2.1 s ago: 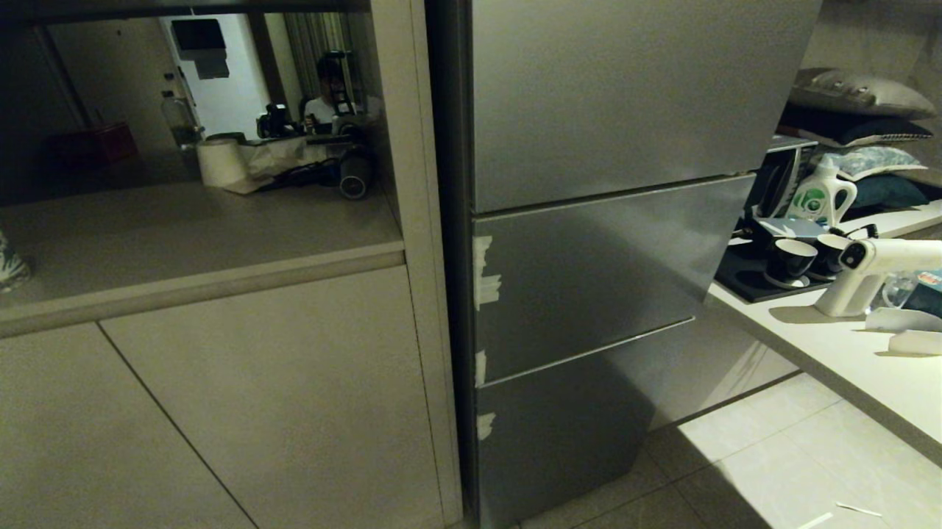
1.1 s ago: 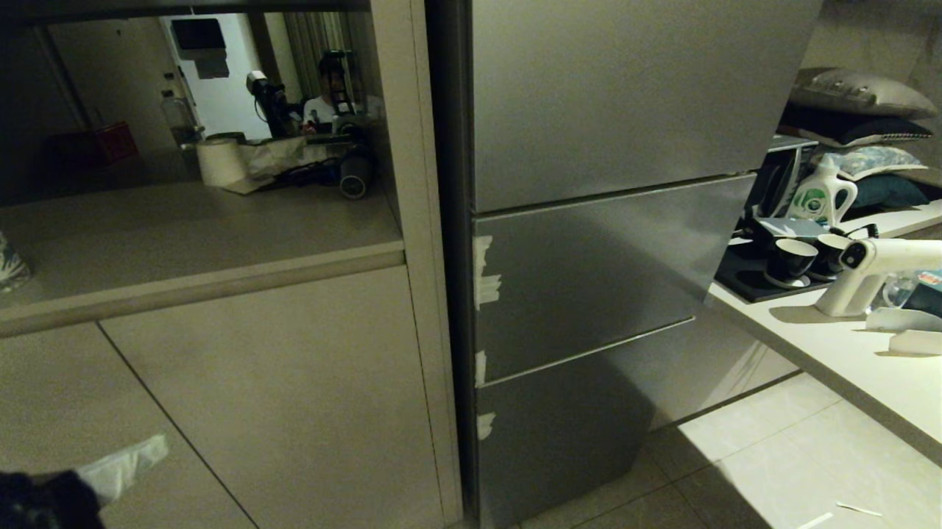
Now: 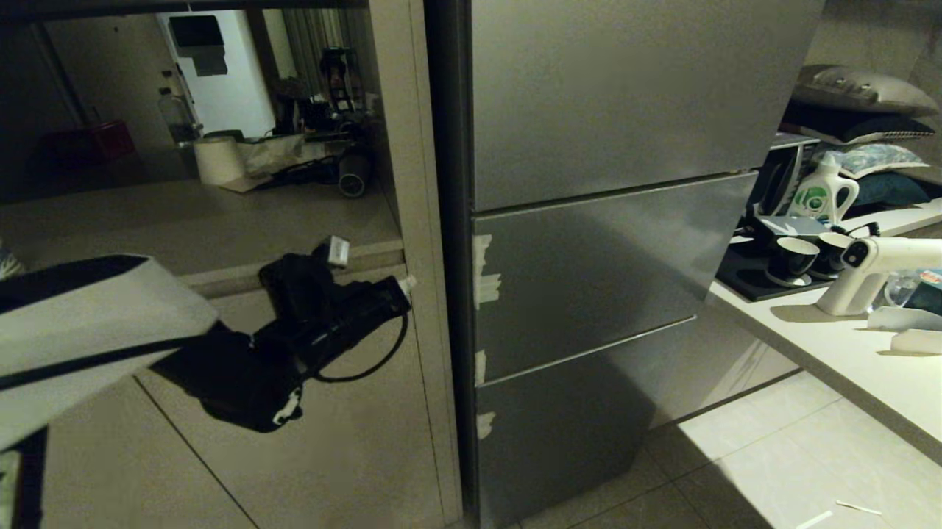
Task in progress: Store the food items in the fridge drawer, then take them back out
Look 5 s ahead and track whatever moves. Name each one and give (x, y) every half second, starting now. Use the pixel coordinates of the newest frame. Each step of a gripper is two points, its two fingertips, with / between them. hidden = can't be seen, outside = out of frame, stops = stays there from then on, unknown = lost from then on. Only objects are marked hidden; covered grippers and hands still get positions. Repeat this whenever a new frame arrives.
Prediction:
robot's left gripper: (409, 272)/(411, 271) (449, 252)/(451, 252) (464, 254)/(466, 253) (468, 254)/(469, 254) (473, 255)/(474, 255) (479, 258)/(481, 258) (471, 260)/(472, 259) (459, 256)/(461, 256) (462, 242)/(463, 242) (474, 248)/(476, 248) (484, 262)/(486, 262)

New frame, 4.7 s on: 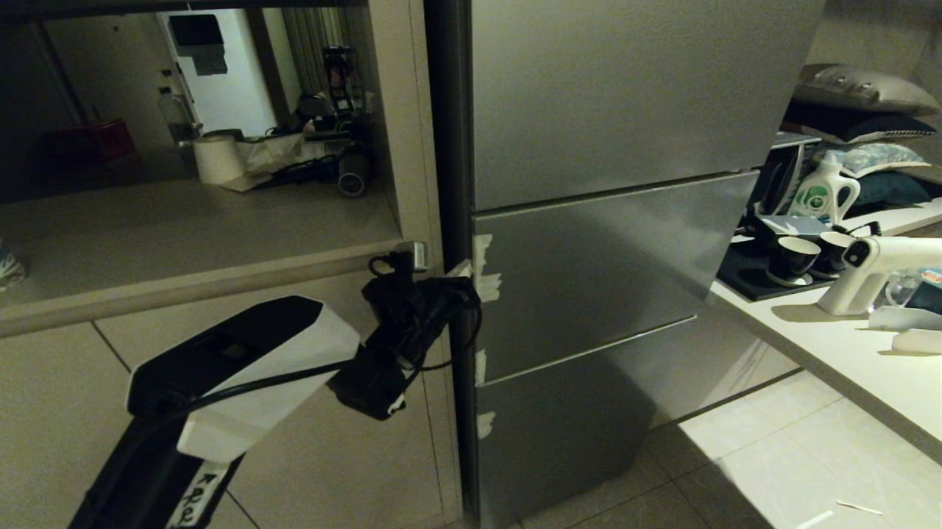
silver middle fridge door: (602, 279) (603, 279) (611, 283) (623, 288) (654, 306) (727, 339) (807, 342) (822, 328) (833, 317) stops
robot's left gripper: (477, 256)/(479, 256) (491, 264)/(493, 264) (499, 277)/(501, 277) (516, 292)/(518, 292) (558, 333)/(560, 334) (566, 371)/(568, 373) (557, 295)/(560, 295) (453, 174)/(457, 174) (49, 144)/(54, 144) outside outside

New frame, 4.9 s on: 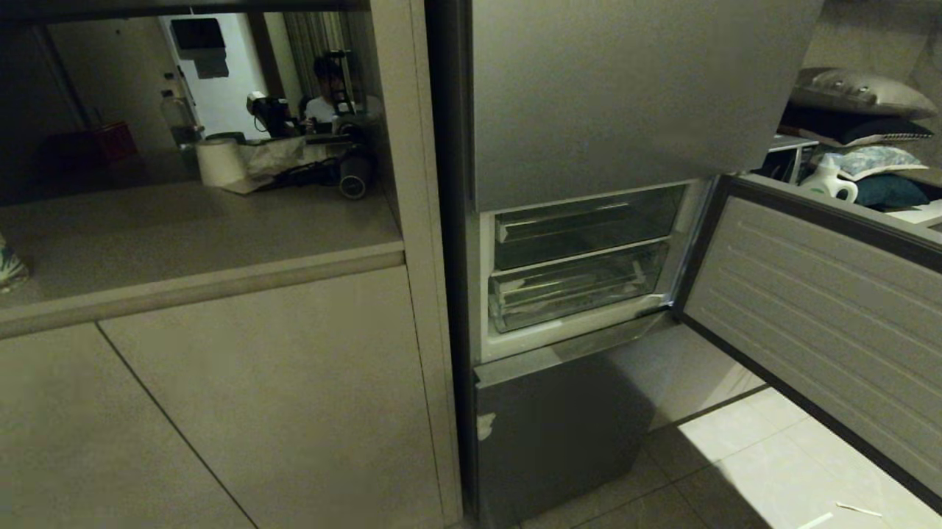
silver middle fridge door: (833, 317) (833, 317) (833, 317) (836, 321) (851, 341) (859, 355) (876, 361) (907, 370) hidden hidden hidden
clear plastic fridge drawer: (577, 288) (577, 288) (577, 288) (579, 292) (587, 313) (592, 326) (632, 333) (736, 357) (792, 368) (802, 355) (812, 334)
robot's left gripper: (69, 528)/outside outside outside outside stops

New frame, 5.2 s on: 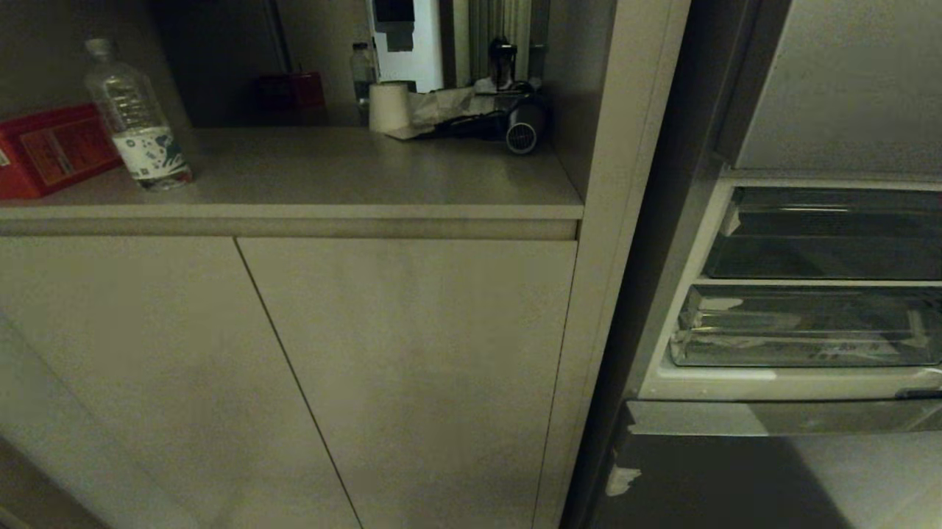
robot's right gripper: outside outside outside (814, 374)/(855, 365) (703, 314)/(754, 306) (683, 308)/(743, 301) (673, 301)/(732, 295) (677, 307)/(738, 301) (678, 298)/(741, 292) (675, 289)/(738, 284) (673, 285)/(735, 279)

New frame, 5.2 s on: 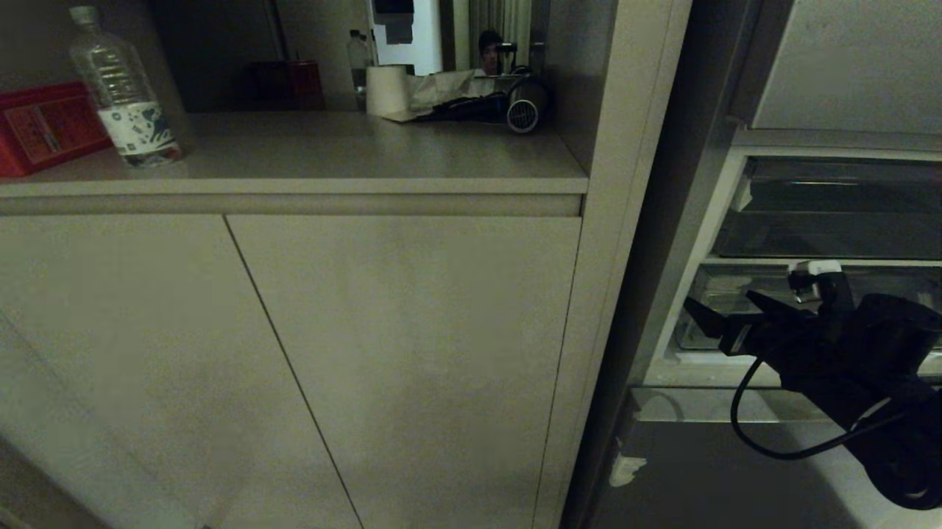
clear plastic fridge drawer: (821, 309) (821, 309) (821, 309) (823, 312) (827, 323) (831, 333) (833, 338) stops
robot's right gripper: (673, 283)/(735, 278) (673, 285)/(731, 280) (663, 288)/(684, 286) (669, 288)/(671, 288) (700, 310)/(702, 310) (744, 336)/(780, 331) (825, 322)/(897, 312) (829, 318)/(923, 326) (778, 285)/(869, 297) (745, 277)/(828, 289) (749, 289)/(837, 294)

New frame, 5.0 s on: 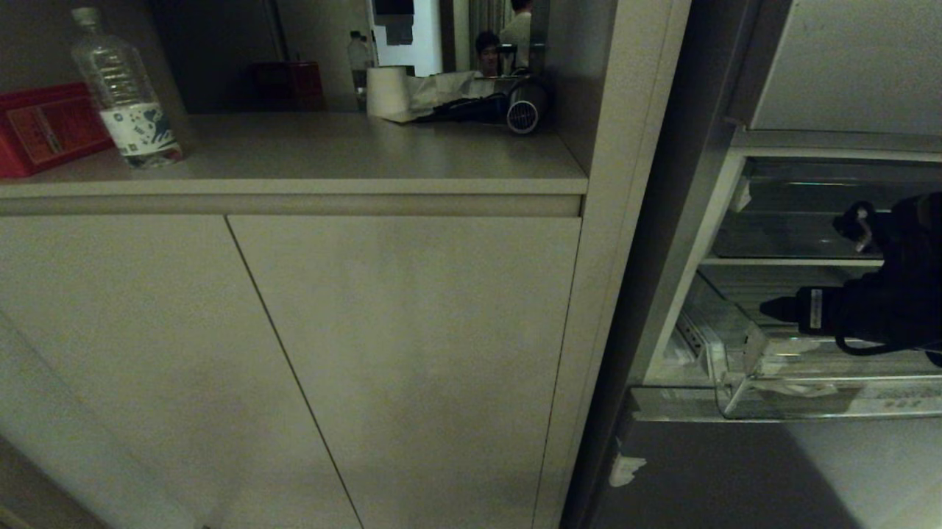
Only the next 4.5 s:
clear plastic fridge drawer: (835, 341) (844, 359) (850, 371) (857, 385) (860, 393) stops
robot's right gripper: (749, 289)/(837, 294) (787, 314)/(888, 318) (820, 344)/(932, 350) (844, 365)/outside (871, 395)/outside (869, 353)/outside outside outside outside outside

